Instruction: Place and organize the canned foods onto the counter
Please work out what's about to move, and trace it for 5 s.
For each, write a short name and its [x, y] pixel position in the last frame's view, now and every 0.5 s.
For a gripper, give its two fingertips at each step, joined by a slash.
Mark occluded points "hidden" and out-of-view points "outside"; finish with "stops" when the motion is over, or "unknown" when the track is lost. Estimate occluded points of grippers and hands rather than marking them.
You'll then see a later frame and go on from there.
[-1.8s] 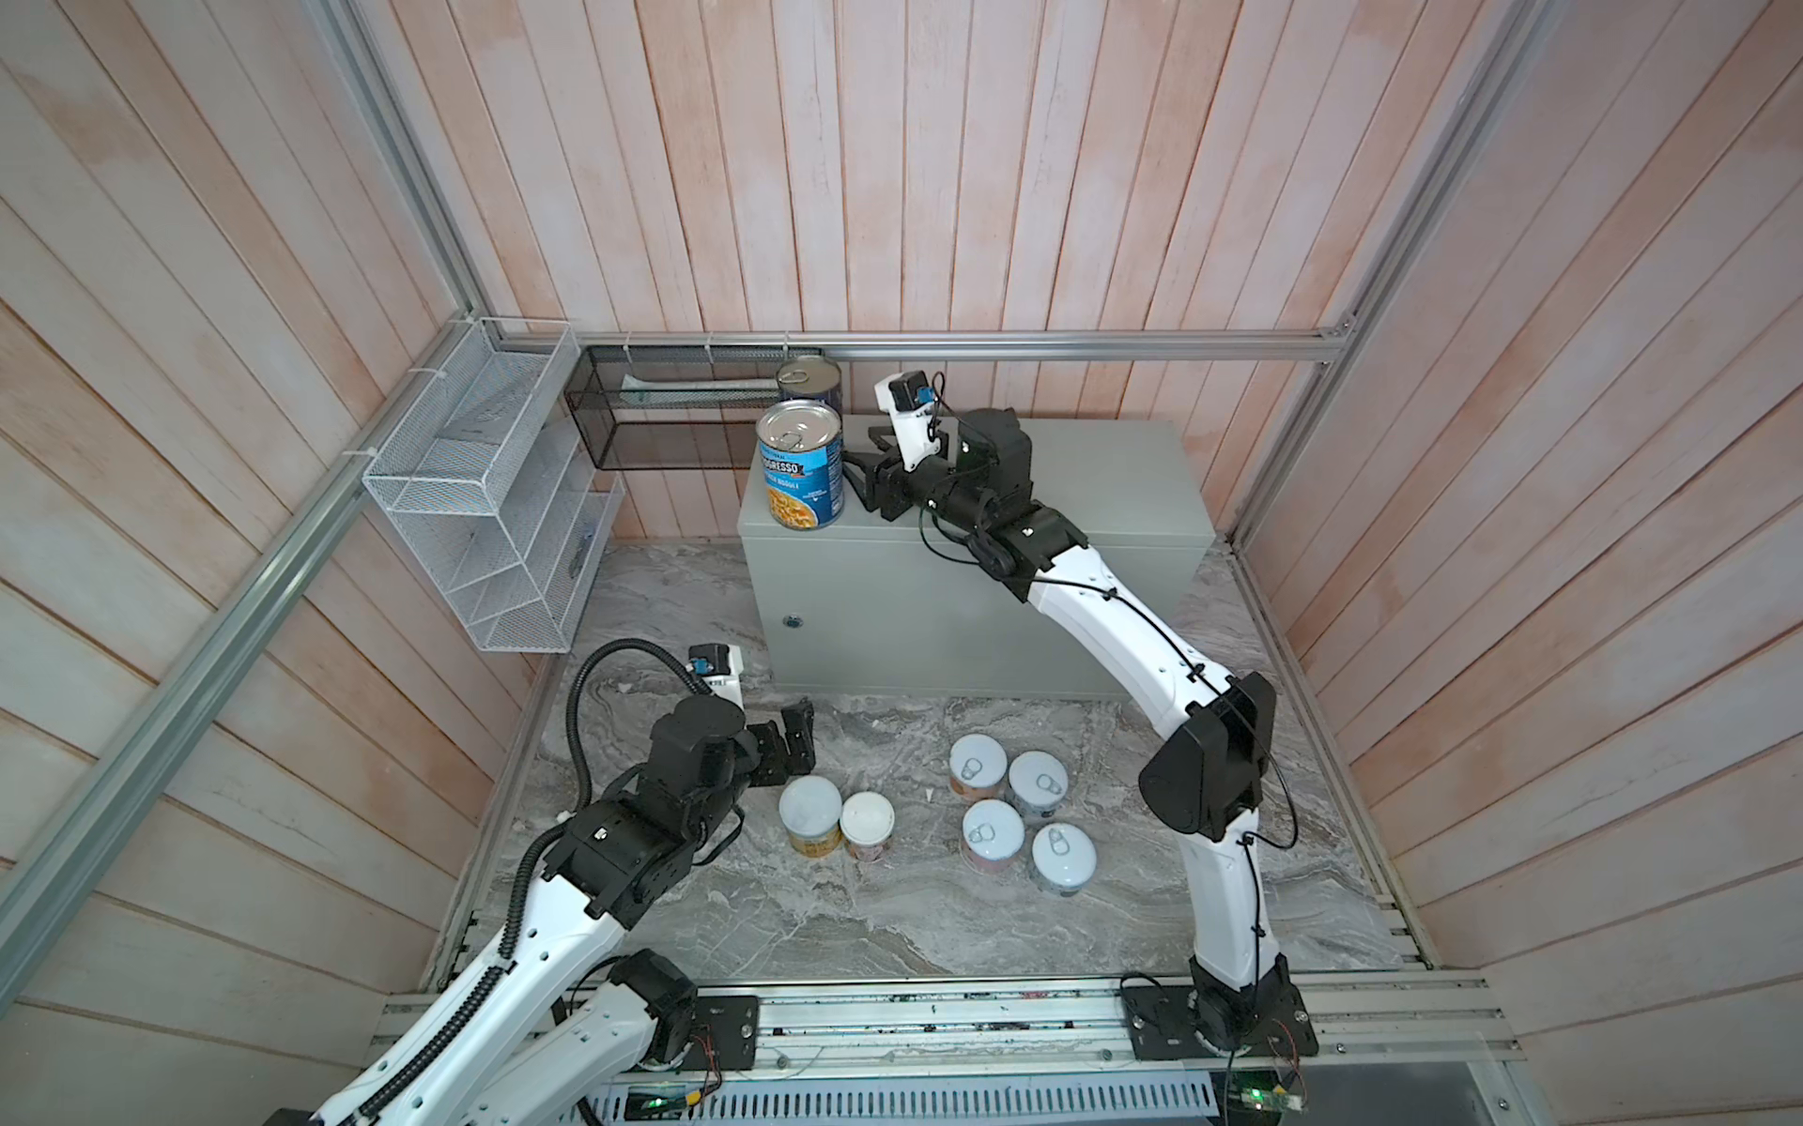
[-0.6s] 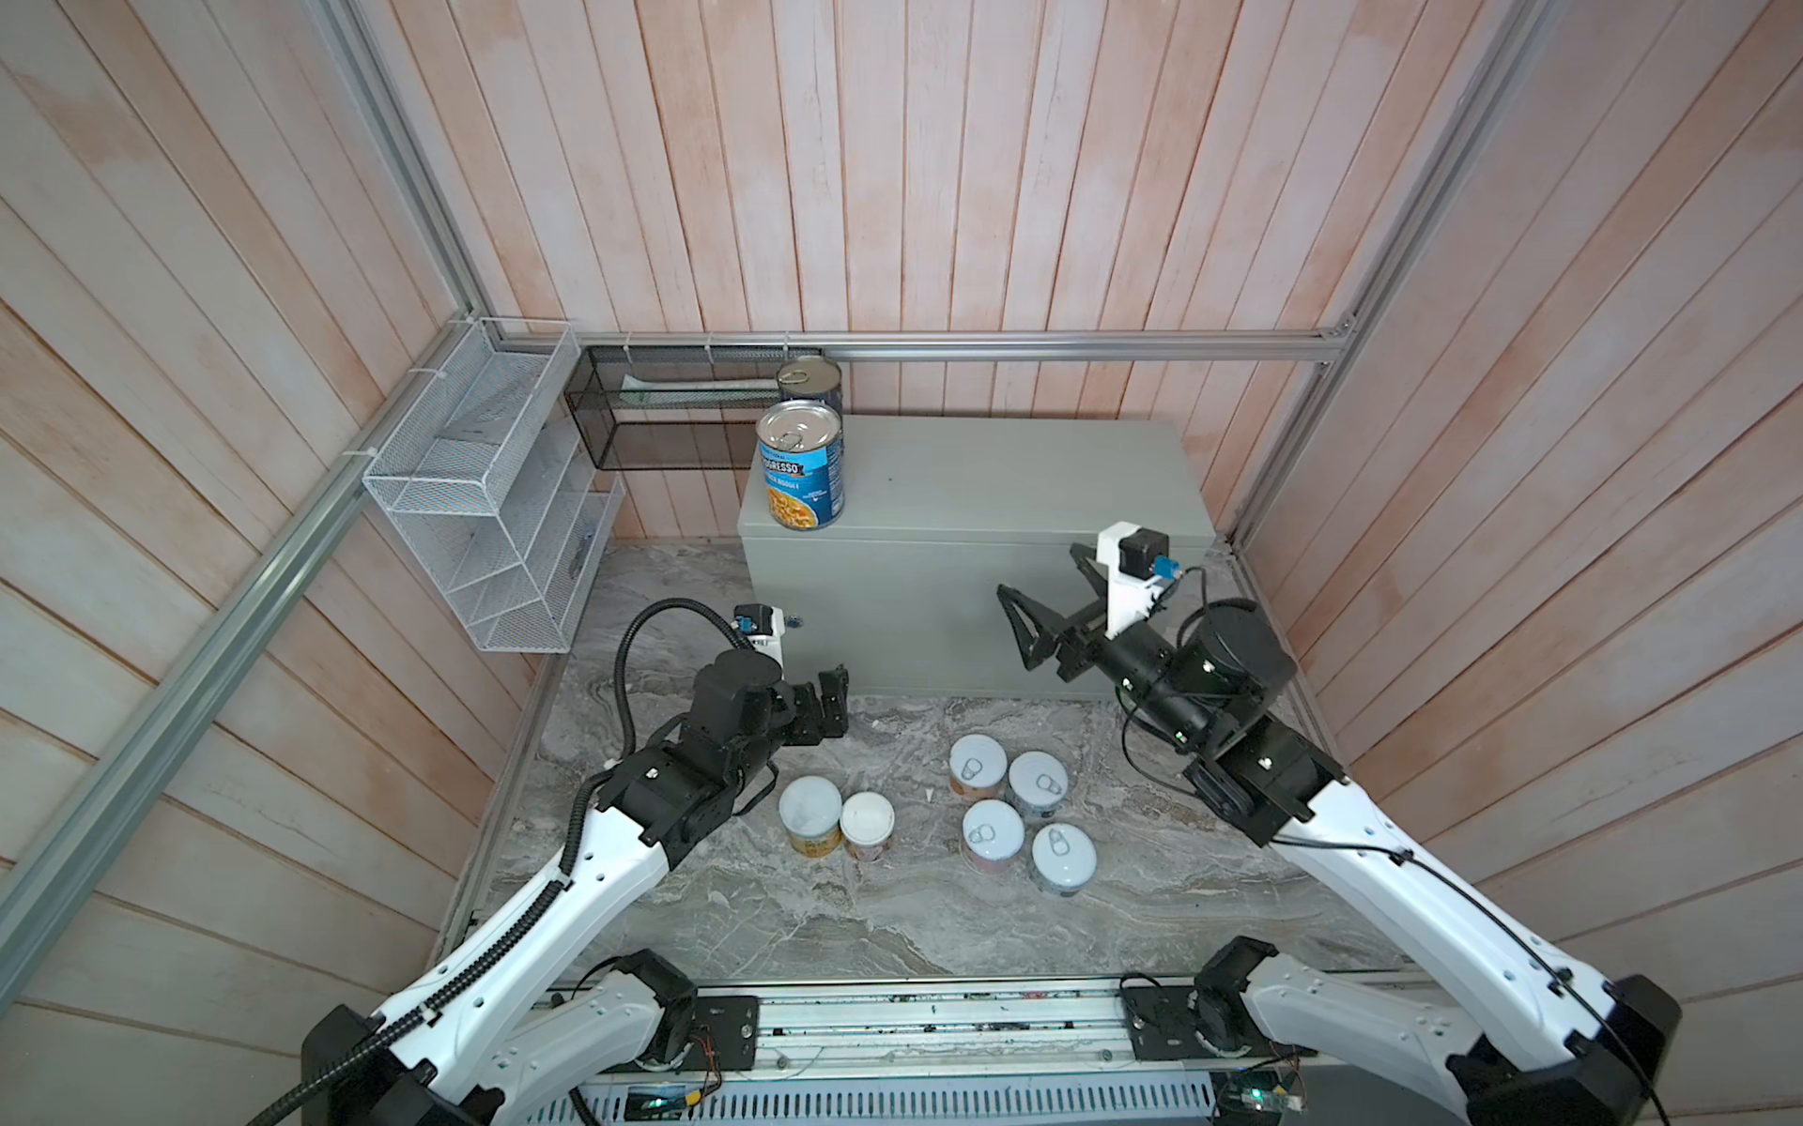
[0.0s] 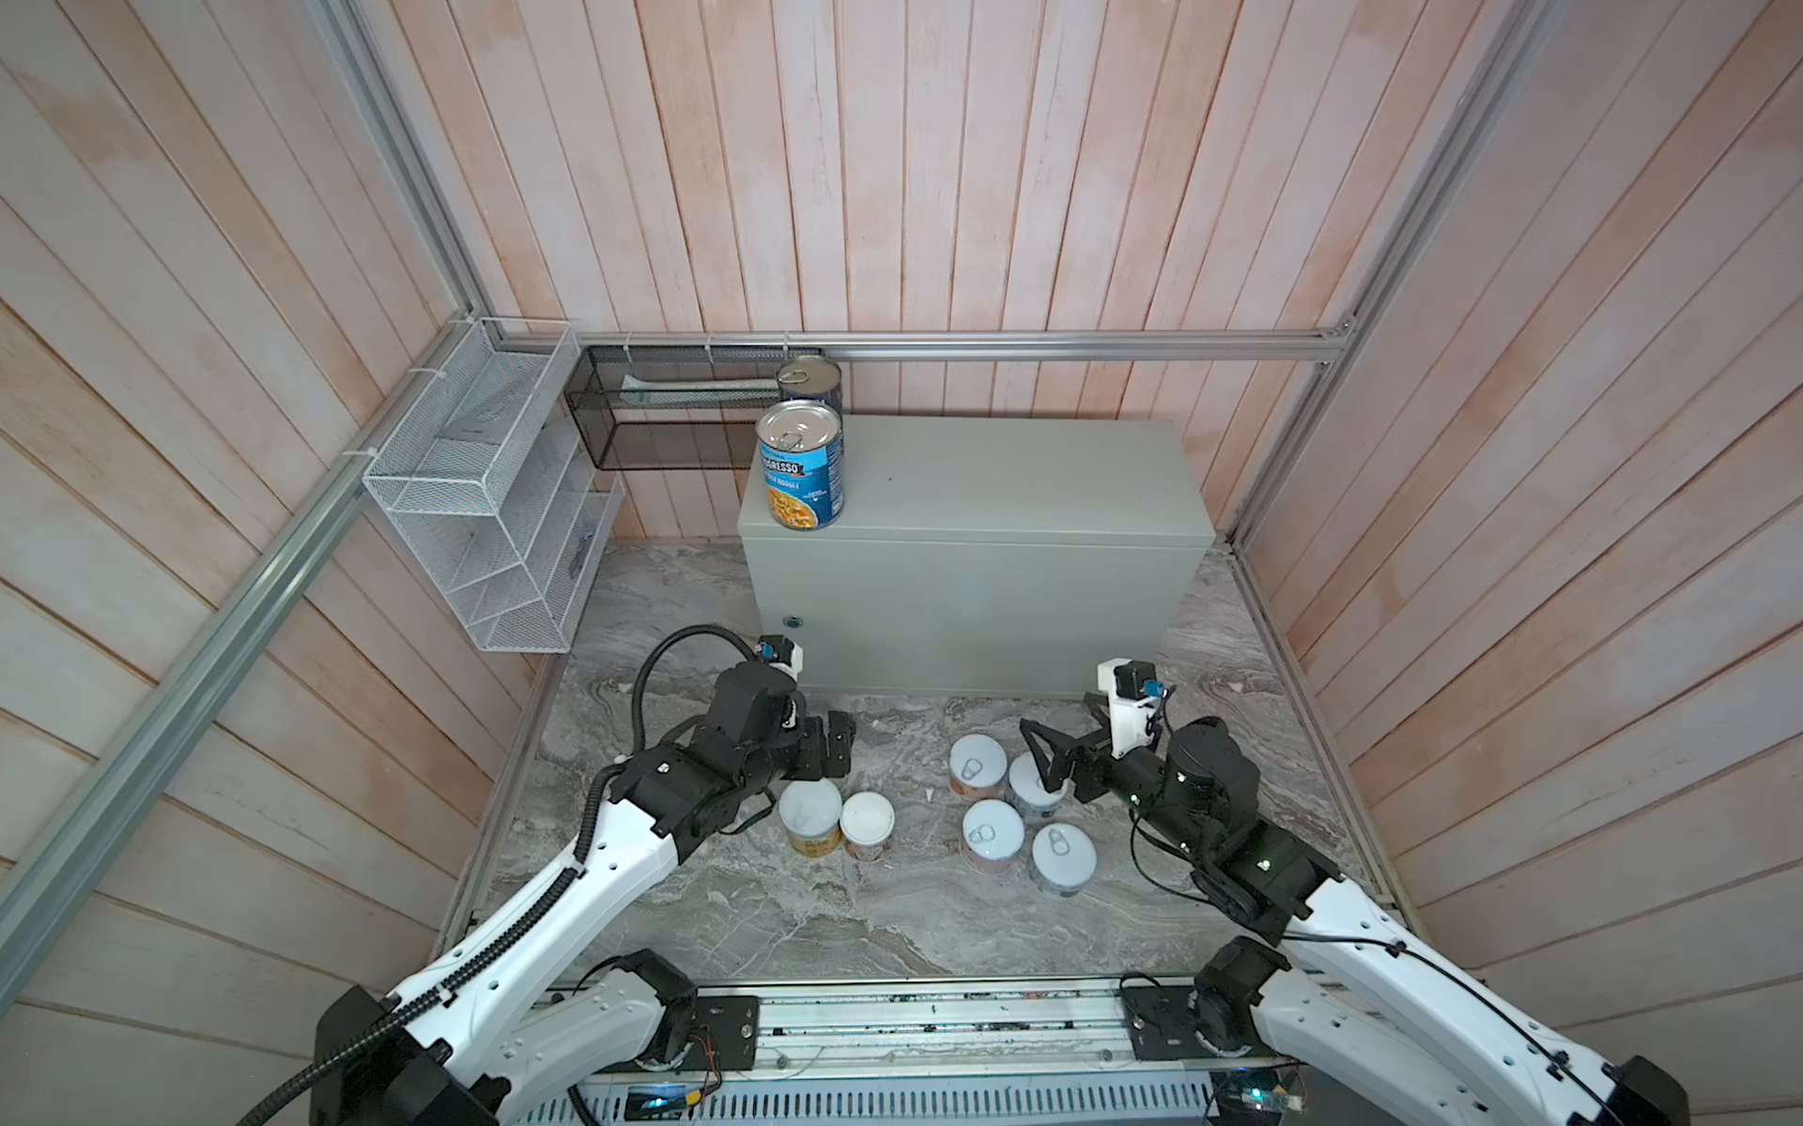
yellow-green can with white lid: [811, 816] [811, 816] [811, 816] [811, 816] [812, 814] [813, 808] [812, 803] [805, 805] [827, 775] [873, 747] [923, 736]
robot's left gripper: [782, 726]/[853, 729] [774, 783]/[845, 784] [779, 809]/[849, 808] [775, 815]/[841, 813] [787, 798]/[843, 798] [786, 795]/[841, 795] [780, 790]/[842, 792] [777, 793]/[832, 796] [795, 756]/[851, 760] [844, 730]/[899, 737] [894, 705]/[949, 718]
robot's right gripper: [1023, 723]/[1084, 699] [1014, 721]/[1074, 697] [1013, 723]/[1072, 698] [1010, 722]/[1069, 696] [1009, 724]/[1068, 697] [1005, 729]/[1063, 702] [1005, 729]/[1064, 702] [1002, 732]/[1061, 704] [974, 755]/[1024, 716] [951, 769]/[999, 721] [953, 777]/[1002, 726]

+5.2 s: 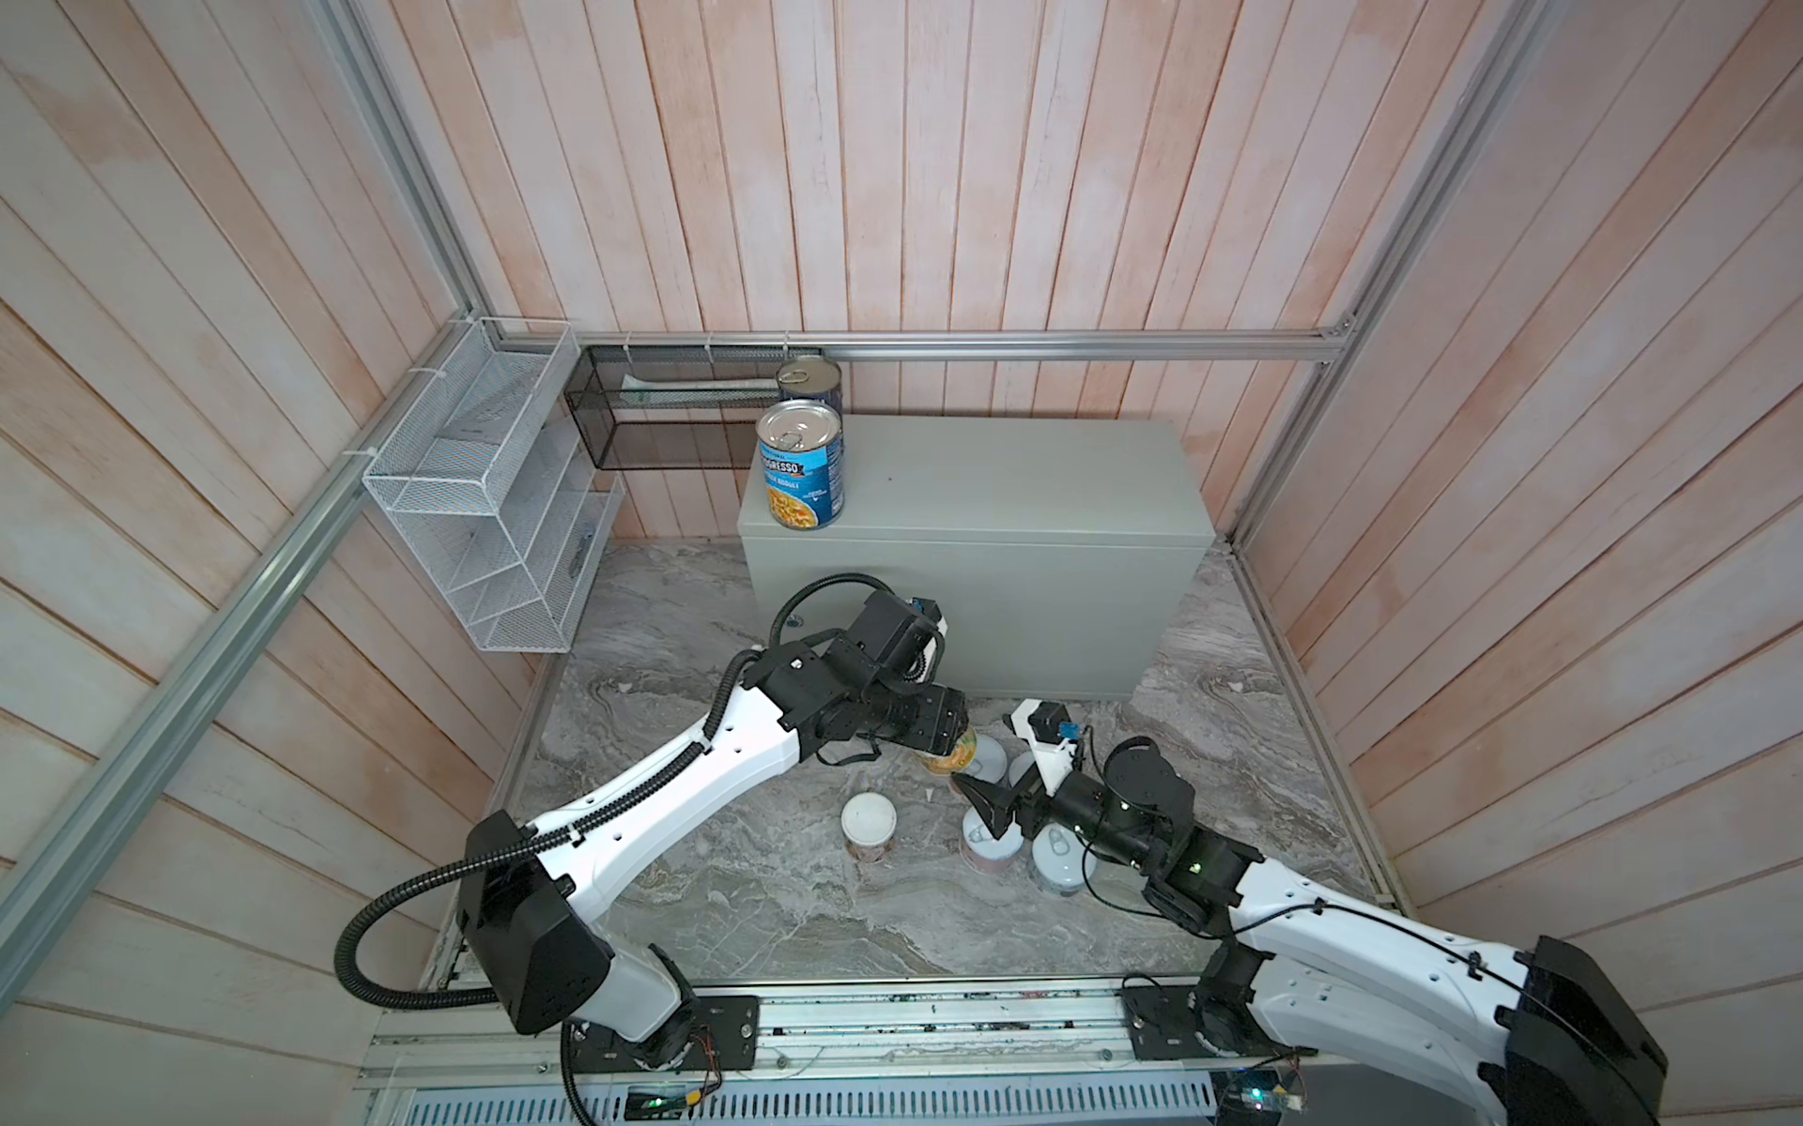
yellow-green can with white lid: [941, 735] [957, 741] [971, 750] [980, 757] [983, 760] [989, 763] [997, 761] [1009, 750] [1004, 726] [976, 621] [934, 505]
robot's left gripper: [910, 710]/[964, 725] [922, 723]/[976, 740] [940, 729]/[992, 746] [946, 738]/[997, 754] [949, 742]/[1000, 758] [962, 743]/[1011, 758] [966, 747]/[1016, 757] [946, 758]/[1007, 766] [888, 741]/[948, 742] [842, 743]/[903, 738] [840, 747]/[901, 744]
robot's right gripper: [954, 775]/[1003, 721] [954, 772]/[1004, 716] [947, 777]/[996, 720] [945, 778]/[993, 720] [942, 779]/[989, 718] [952, 777]/[989, 727] [957, 779]/[994, 731] [971, 762]/[1013, 723] [972, 745]/[1016, 709] [936, 640]/[984, 596] [891, 511]/[943, 471]

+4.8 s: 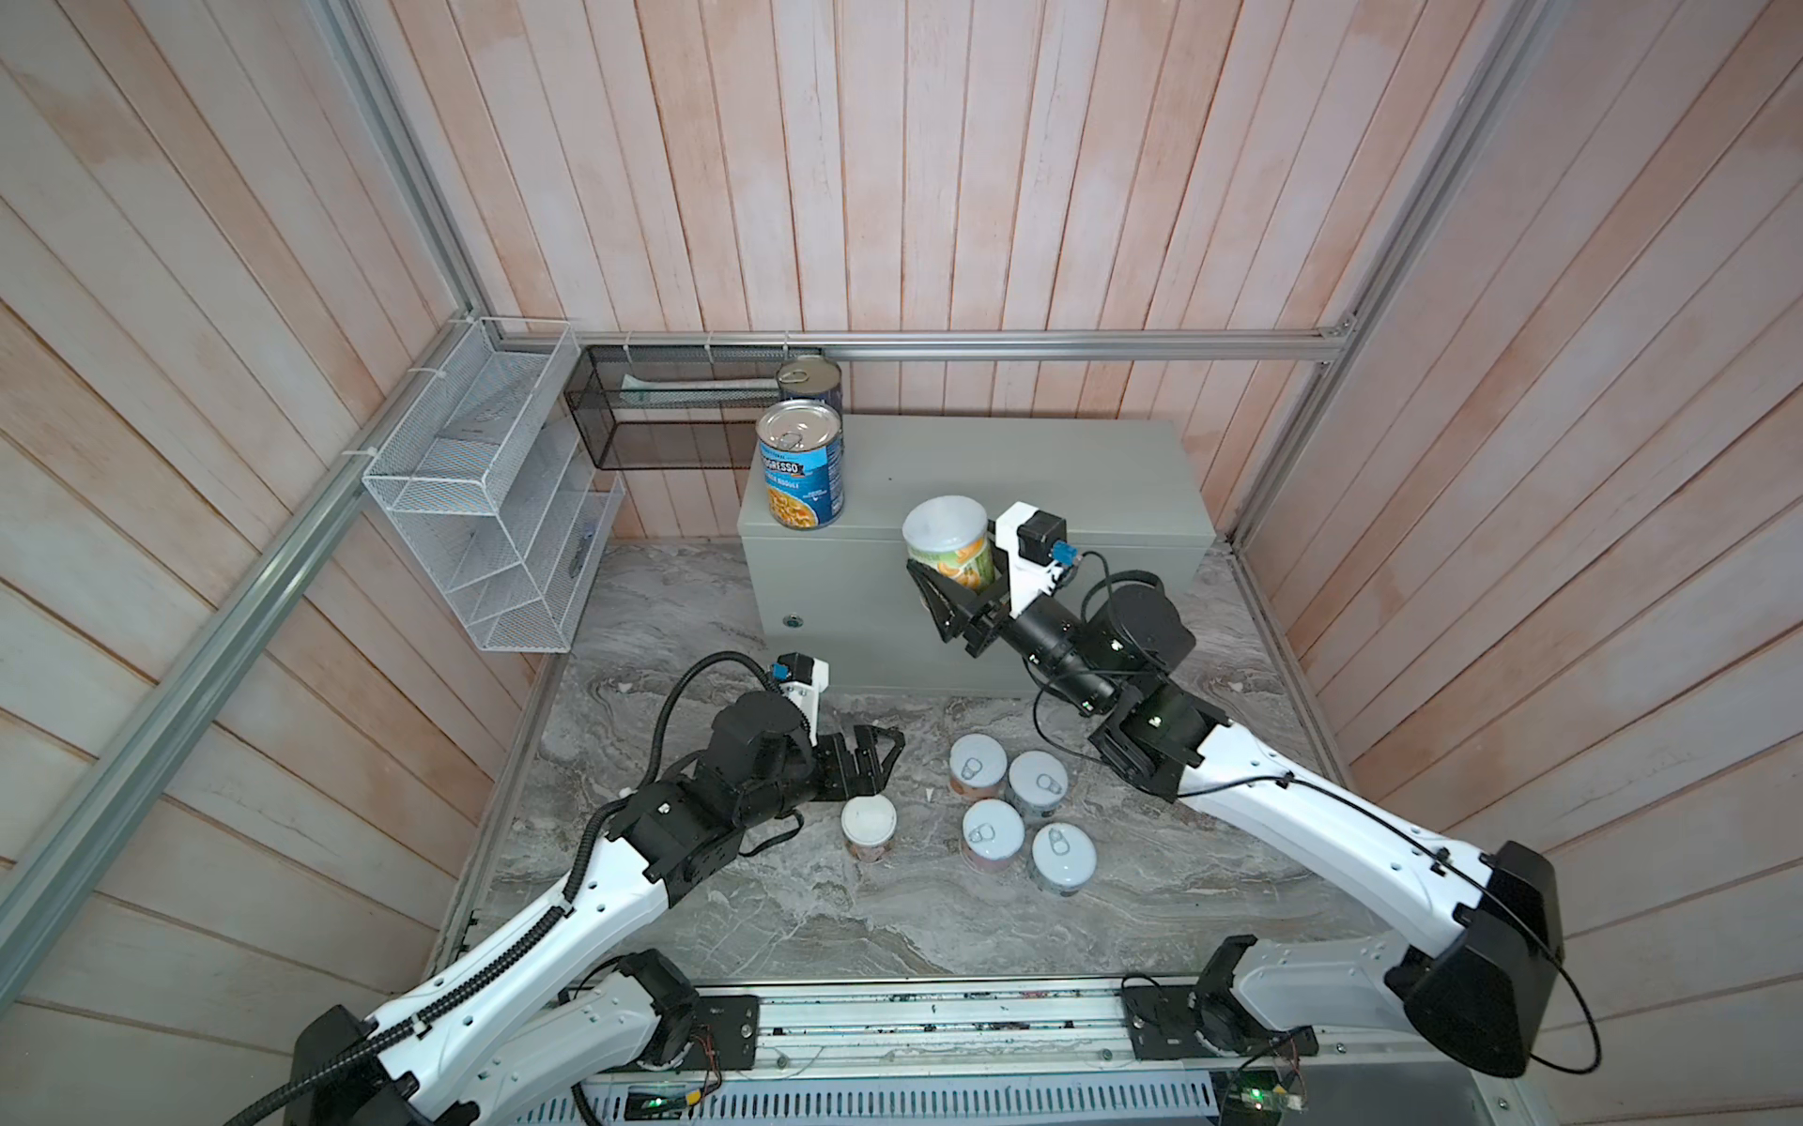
yellow-green can with white lid: [952, 543] [907, 448] [907, 411] [898, 395] [890, 408] stops
robot's left gripper: [841, 745]/[902, 741] [837, 751]/[898, 748] [834, 753]/[896, 749] [832, 754]/[893, 750] [833, 757]/[895, 752] [836, 760]/[898, 755] [829, 760]/[893, 756] [826, 765]/[892, 762] [838, 801]/[906, 803] [829, 814]/[895, 818] [838, 813]/[898, 819]
robot's right gripper: [910, 562]/[962, 520] [866, 465]/[919, 427] [870, 425]/[921, 393] [859, 404]/[907, 375] [851, 405]/[900, 376] [861, 397]/[919, 363] [897, 397]/[960, 360] [971, 460]/[1038, 427] [1021, 567]/[1082, 542] [1000, 658]/[1055, 637] [993, 671]/[1049, 651]

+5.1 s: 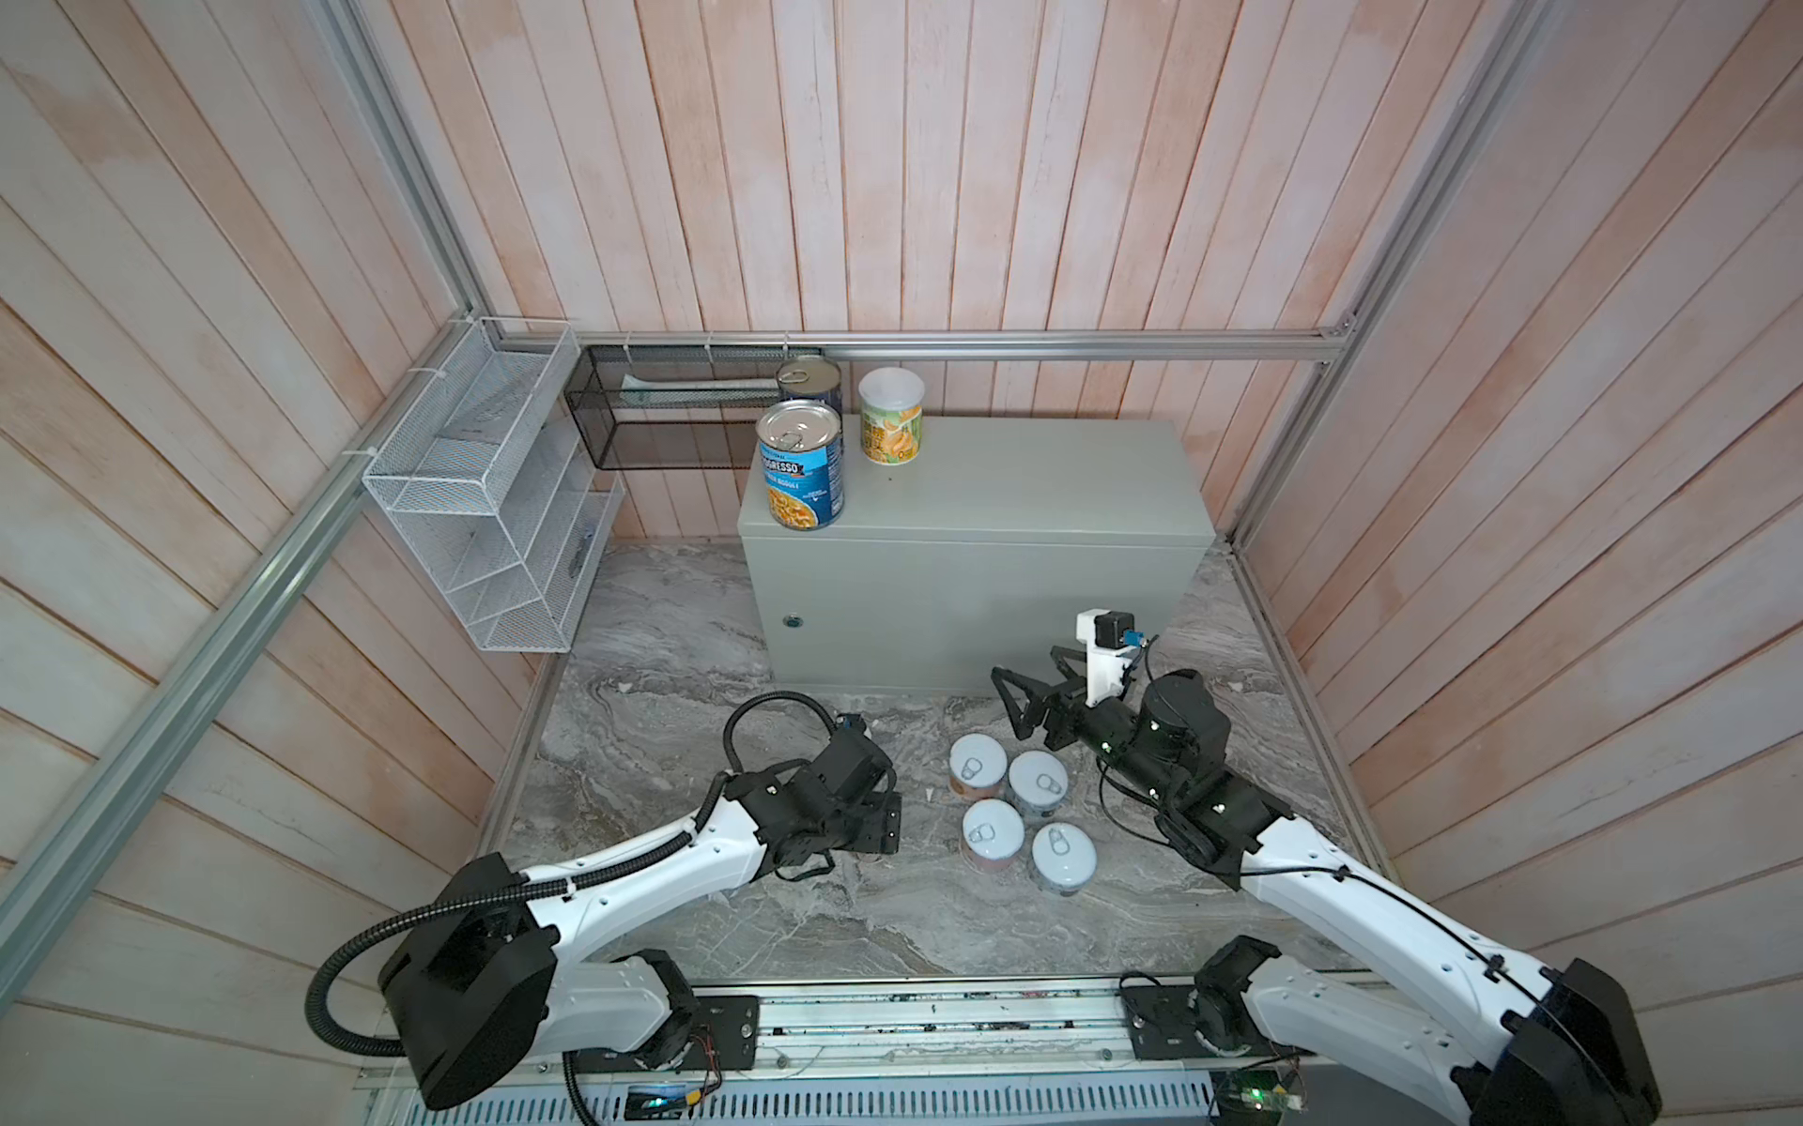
robot's left gripper: [839, 814]/[898, 820] [847, 815]/[896, 821] [849, 813]/[895, 819] [855, 789]/[902, 797] [854, 775]/[901, 782] [853, 772]/[900, 777] [869, 752]/[914, 757] [880, 746]/[925, 752] [890, 748]/[934, 754] stops
robot's right gripper: [994, 672]/[1051, 653] [994, 673]/[1050, 654] [989, 676]/[1046, 658] [992, 698]/[1048, 679] [992, 719]/[1048, 700] [976, 746]/[1030, 717] [946, 778]/[995, 734] [927, 796]/[973, 745] [914, 803]/[958, 749] [911, 790]/[957, 737] [904, 786]/[949, 733]

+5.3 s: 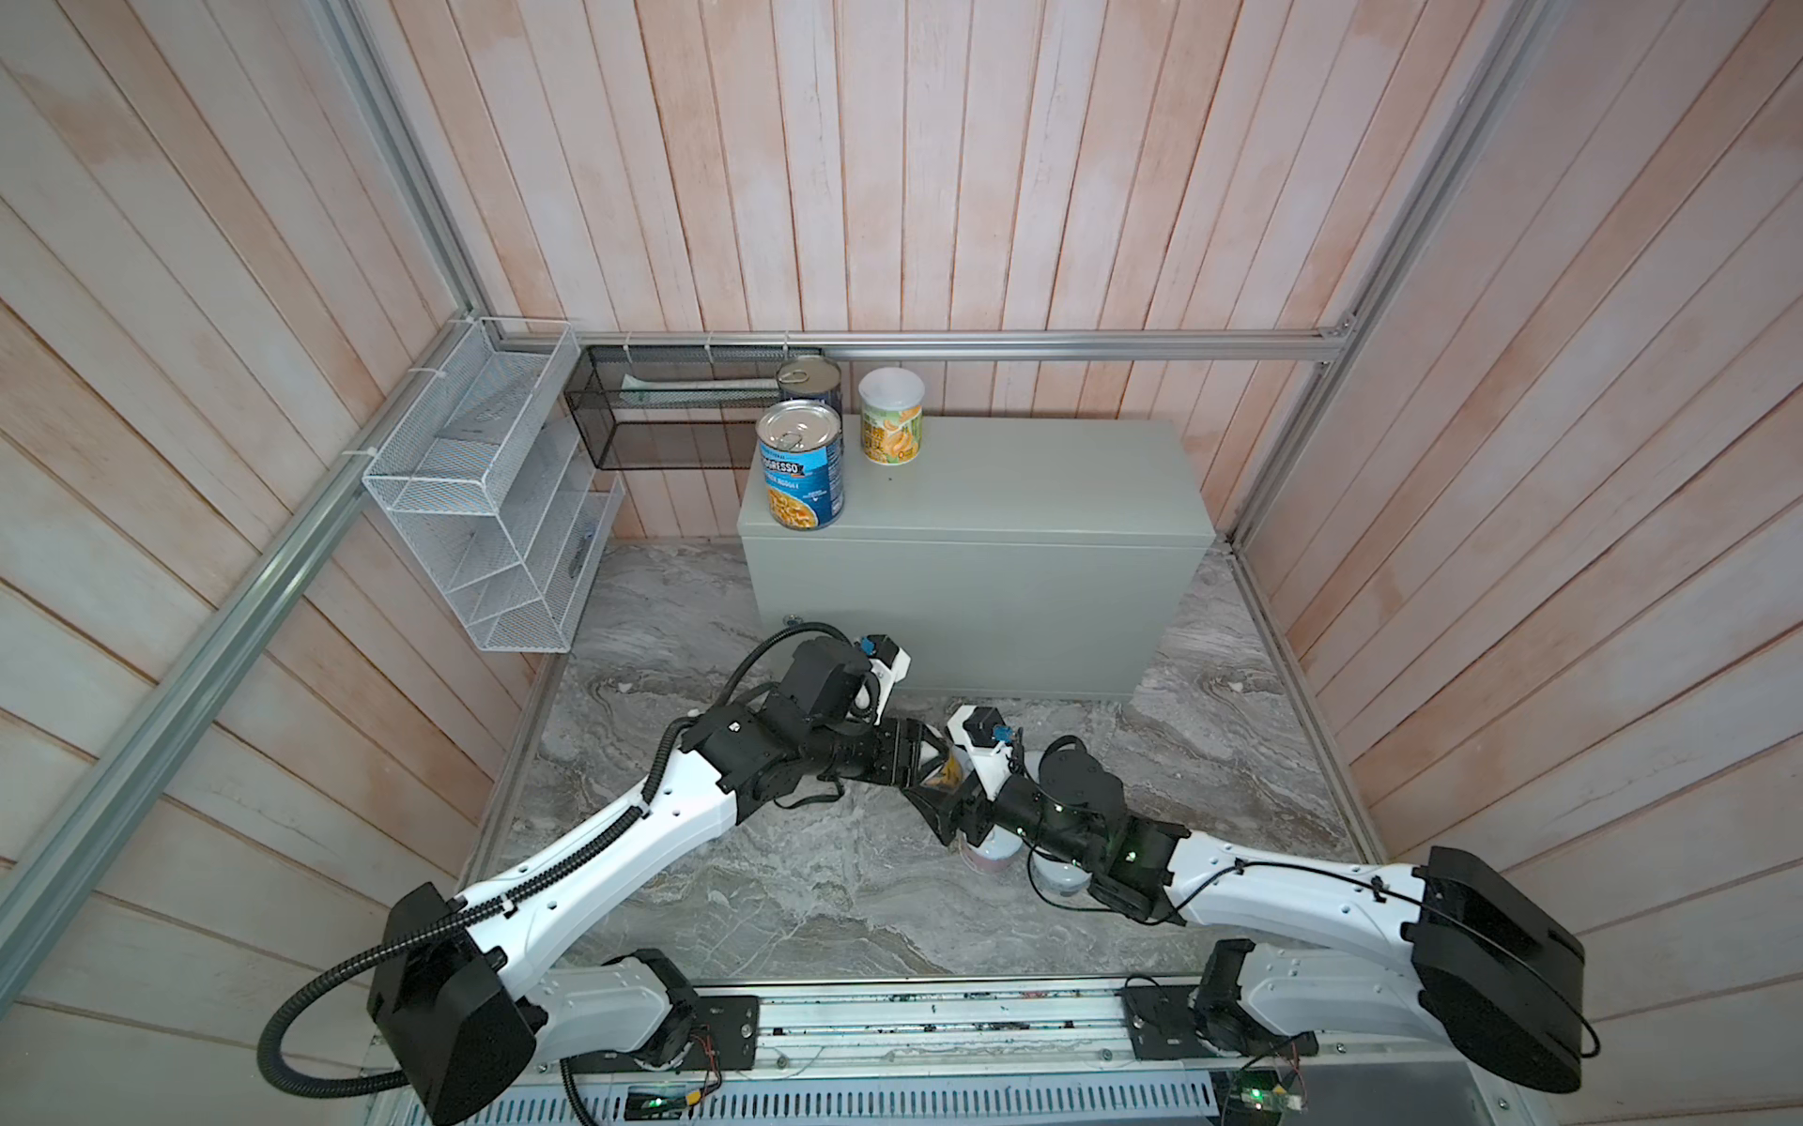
small orange can with white lid: [938, 771] [940, 771] [941, 773] [942, 773] [944, 771] [945, 771] [949, 767] [953, 764] [949, 738] [939, 695] [933, 668]
robot's left gripper: [904, 750]/[946, 756] [907, 752]/[948, 758] [906, 753]/[948, 758] [907, 756]/[948, 761] [904, 753]/[956, 759] [895, 751]/[955, 758] [889, 748]/[951, 753] [873, 747]/[935, 748] [851, 733]/[912, 728] [843, 730]/[904, 722] [844, 757]/[905, 751]
robot's right gripper: [901, 784]/[945, 733] [902, 782]/[935, 740] [901, 782]/[932, 742] [902, 785]/[933, 745] [906, 782]/[937, 743] [906, 781]/[938, 743] [907, 781]/[940, 743] [916, 779]/[949, 742] [921, 754]/[956, 717] [906, 723]/[942, 684] [904, 681]/[942, 641]

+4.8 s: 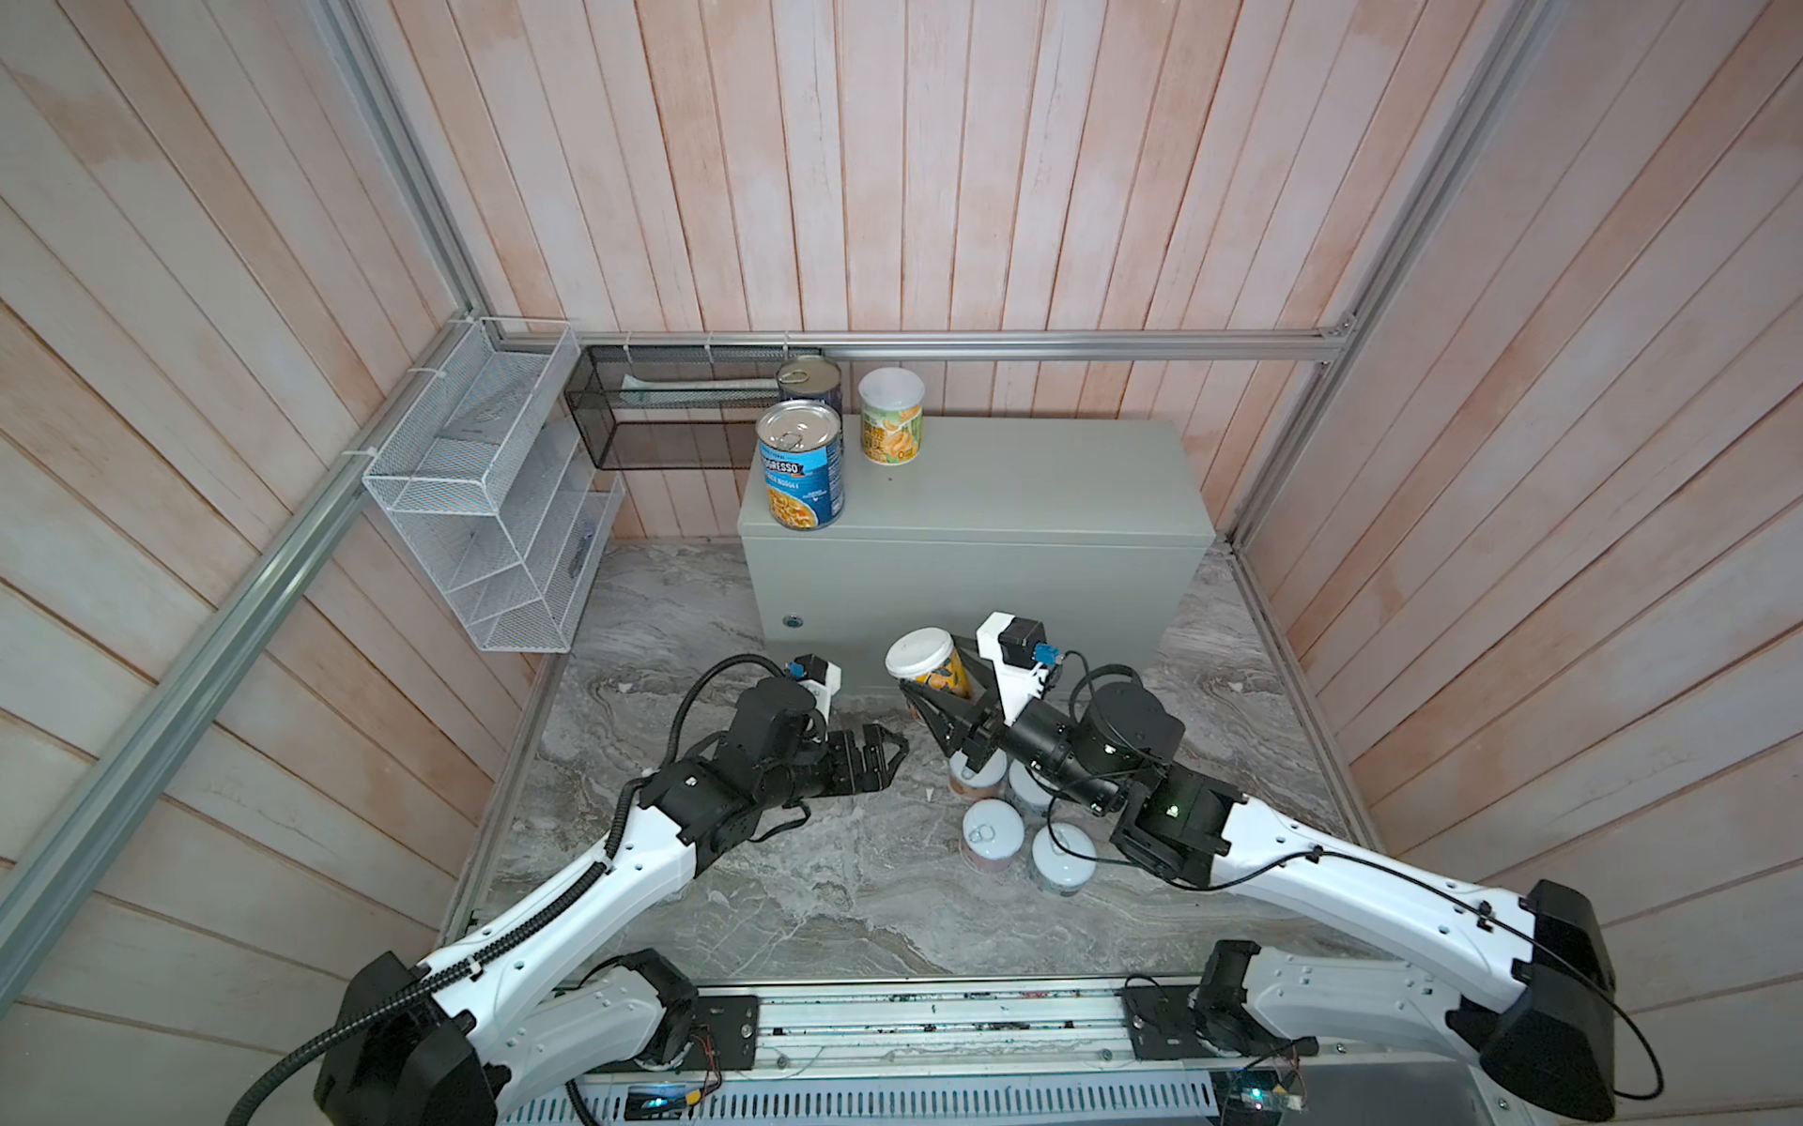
small orange can with white lid: [933, 670] [939, 653] [949, 597] [945, 528] [933, 481] [927, 462] [921, 456] [922, 455] [923, 459] [921, 464] [909, 469]
robot's right gripper: [904, 682]/[941, 642] [909, 667]/[948, 628] [919, 611]/[961, 574] [913, 530]/[956, 490] [902, 491]/[943, 454] [899, 457]/[939, 427] [892, 457]/[931, 431] [891, 451]/[929, 427] [891, 453]/[928, 430] [895, 465]/[931, 441] [880, 473]/[917, 447]

